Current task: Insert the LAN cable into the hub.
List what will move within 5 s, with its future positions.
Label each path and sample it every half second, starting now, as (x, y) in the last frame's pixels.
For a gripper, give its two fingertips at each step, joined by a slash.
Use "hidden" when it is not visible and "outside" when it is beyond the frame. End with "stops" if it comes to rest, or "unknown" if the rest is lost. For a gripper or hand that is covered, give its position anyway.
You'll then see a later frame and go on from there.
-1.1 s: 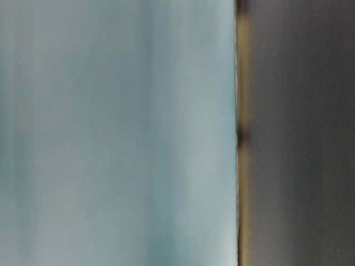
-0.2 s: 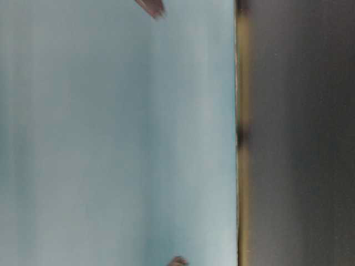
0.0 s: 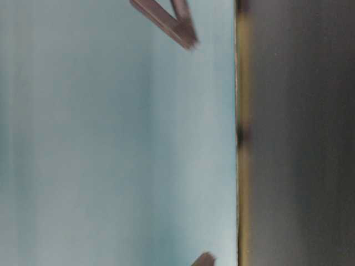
grey network hub: hidden hidden hidden hidden hidden hidden (349, 215) (350, 217) (346, 206) stops
left gripper: (207, 253)/(214, 258) (315, 234)/(344, 255) (353, 222)/(354, 258) (354, 211)/(354, 244) (354, 210)/(354, 234) (352, 208)/(354, 226) (349, 206)/(354, 218) (350, 208)/(354, 220) (343, 196)/(354, 203) (346, 197)/(354, 205) (346, 195)/(354, 203)
right gripper: (190, 49)/(197, 44) (203, 72)/(215, 64) (207, 70)/(217, 61) (213, 68)/(224, 58) (241, 68)/(253, 55) (298, 82)/(304, 62) (354, 95)/(354, 70) (354, 93)/(354, 84) (353, 117)/(354, 109) (353, 116)/(354, 109) (352, 120)/(354, 114)

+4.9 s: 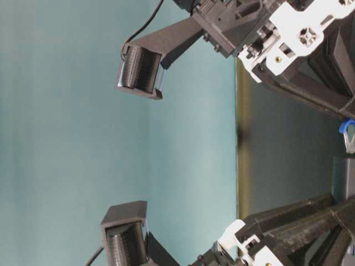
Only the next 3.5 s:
blue LAN cable: (349, 132) (349, 133) (353, 127) (352, 124) (353, 124) (353, 126) (347, 117) hidden
grey network hub: (347, 207) (348, 202) (351, 197) (351, 193) (351, 188) (351, 190) (348, 191) hidden
left gripper: (345, 197)/(354, 205) (349, 188)/(354, 197) (352, 181)/(354, 192) (352, 174)/(354, 186) (351, 167)/(354, 177) (352, 167)/(354, 178) (346, 161)/(354, 171) (340, 166)/(354, 182)
right gripper: (352, 119)/(354, 113) (353, 122)/(354, 115) (353, 120)/(354, 112) (353, 117)/(354, 111) (353, 118)/(354, 112) (353, 121)/(354, 114) (353, 134)/(354, 119) (351, 128)/(354, 103)

